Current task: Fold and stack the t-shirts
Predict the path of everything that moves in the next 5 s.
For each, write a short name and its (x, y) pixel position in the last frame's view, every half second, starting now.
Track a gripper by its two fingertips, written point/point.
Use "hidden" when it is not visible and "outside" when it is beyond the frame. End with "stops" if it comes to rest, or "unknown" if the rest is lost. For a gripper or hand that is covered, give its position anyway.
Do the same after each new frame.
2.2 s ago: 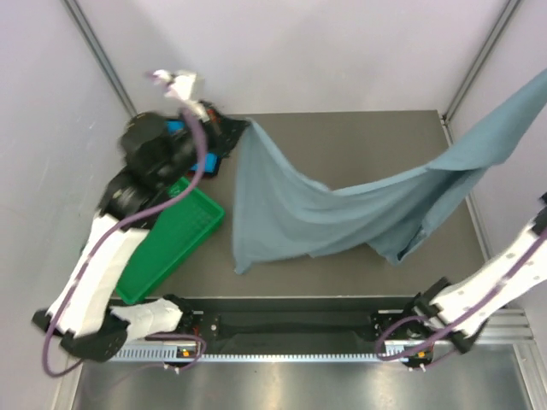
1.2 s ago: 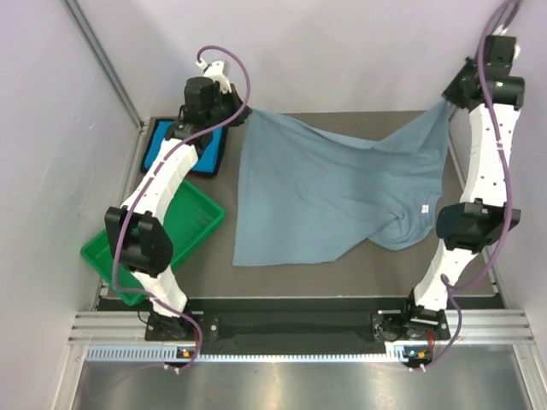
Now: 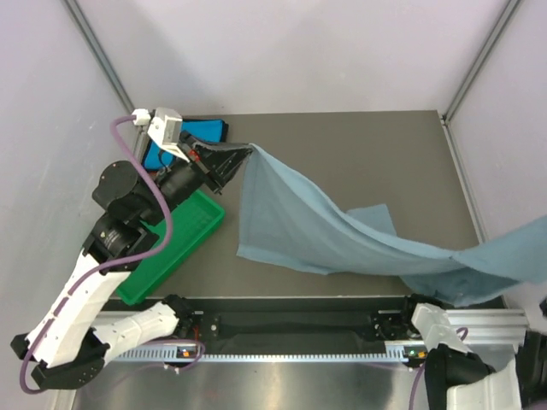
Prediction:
grey-blue t-shirt: (368, 238) (353, 198) (329, 192) (324, 188) (322, 185) (322, 187) (322, 193) (322, 195) stops
robot's left gripper: (254, 144)/(254, 144) (249, 112)/(249, 112) (234, 118)/(234, 118) (232, 107)/(232, 107) (236, 133)/(236, 133) (230, 124)/(230, 124) (228, 145)/(228, 145) (227, 153)/(227, 153) (227, 162)/(227, 162) (229, 167)/(229, 167) (229, 170)/(229, 170)
robot's right gripper: outside (469, 88)/(469, 88) (403, 97)/(403, 97) (410, 75)/(410, 75) (405, 114)/(405, 114) (424, 121)/(424, 121) (417, 158)/(417, 158) (424, 168)/(424, 168) (424, 178)/(424, 178) (425, 189)/(425, 189) (424, 199)/(424, 199)

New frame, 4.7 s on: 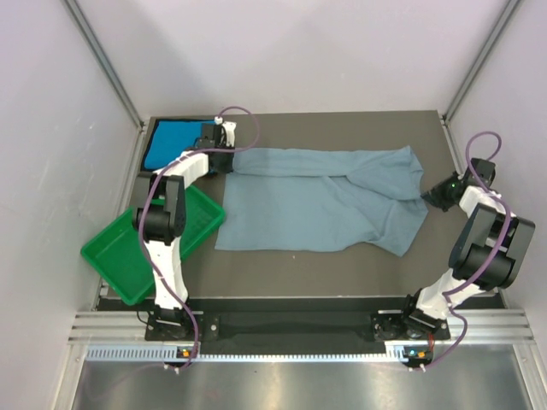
robot's left gripper: (231, 169)/(231, 169) (228, 171)/(228, 171) (222, 161)/(228, 162) (245, 140)/(251, 140) (251, 152)/(257, 152) (250, 150)/(256, 150) (245, 143)/(253, 142) (242, 142)/(251, 141) (253, 152)/(261, 151) (264, 157)/(273, 157) (260, 160)/(269, 160)
robot's right gripper: (424, 197)/(424, 197) (424, 202)/(424, 202) (423, 201)/(429, 209) (417, 150)/(428, 159) (407, 150)/(416, 157) (409, 155)/(409, 155) (411, 136)/(411, 136) (410, 134)/(414, 140) (419, 138)/(430, 151) (392, 178)/(404, 191) (390, 174)/(400, 186)

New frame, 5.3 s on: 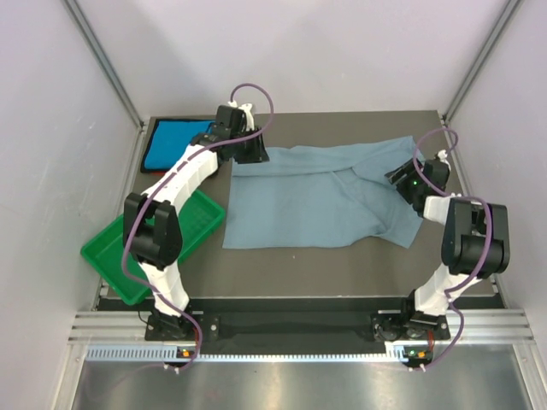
robot's left gripper: (259, 160)/(268, 159) (261, 168)/(269, 167) (262, 170)/(270, 168) (262, 173)/(270, 171) (262, 173)/(270, 172) (257, 189)/(264, 188) (256, 181)/(263, 180) (251, 175)/(259, 174) (257, 164)/(264, 163) (253, 161)/(260, 159) (252, 160)/(259, 159)
robot's right gripper: (387, 175)/(397, 187) (390, 176)/(401, 188) (386, 173)/(393, 183) (383, 168)/(390, 176) (386, 175)/(387, 176) (385, 182)/(385, 182) (382, 183)/(382, 183) (379, 184)/(384, 192) (401, 152)/(408, 159) (407, 148)/(415, 153) (409, 155)/(417, 160)

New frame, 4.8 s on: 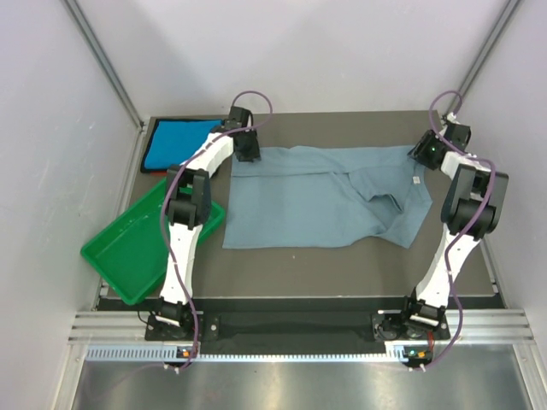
robot's left gripper: (253, 161)/(260, 159) (252, 160)/(258, 158) (249, 155)/(255, 153) (248, 153)/(256, 150) (262, 162)/(271, 161) (256, 177)/(265, 176) (255, 175)/(264, 174) (255, 175)/(263, 174) (254, 174)/(262, 174) (259, 181)/(267, 180) (269, 214)/(276, 214)
robot's right gripper: (409, 155)/(418, 160) (413, 150)/(415, 152) (417, 144)/(417, 144) (419, 143)/(426, 148) (410, 145)/(427, 160) (371, 184)/(387, 199) (362, 180)/(378, 194) (358, 175)/(374, 187) (349, 167)/(361, 180) (371, 174)/(382, 189) (424, 221)/(433, 238)

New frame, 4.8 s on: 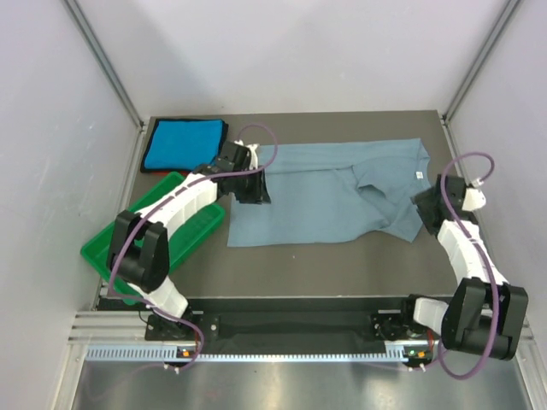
robot's left gripper: (263, 202)/(271, 202) (265, 232)/(272, 232) (258, 233)/(265, 233) (254, 229)/(261, 229) (261, 232)/(267, 232) (256, 234)/(262, 234) (252, 226)/(259, 226) (251, 224)/(259, 225) (259, 218)/(269, 219) (256, 229)/(266, 230) (250, 234)/(260, 235)
robot's right gripper: (417, 202)/(427, 219) (422, 234)/(430, 252) (425, 244)/(425, 244) (431, 232)/(432, 233) (414, 238)/(418, 247) (415, 234)/(415, 234) (440, 227)/(440, 227) (442, 234)/(443, 234) (435, 224)/(442, 235) (419, 233)/(426, 245) (434, 238)/(434, 238)

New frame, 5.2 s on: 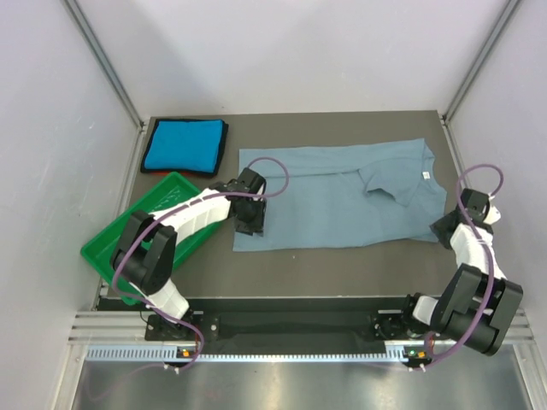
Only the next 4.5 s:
robot's left gripper: (253, 234)/(262, 235) (266, 211)/(275, 211) (260, 211)/(269, 212) (257, 210)/(265, 210) (256, 211)/(264, 210) stops
robot's right gripper: (437, 233)/(442, 239) (424, 204)/(429, 211) (412, 202)/(415, 208) (407, 200)/(410, 206) (408, 201)/(410, 204) (408, 204)/(408, 204) (416, 199)/(416, 199) (416, 208)/(416, 208) (414, 213)/(414, 213) (418, 204)/(422, 210)

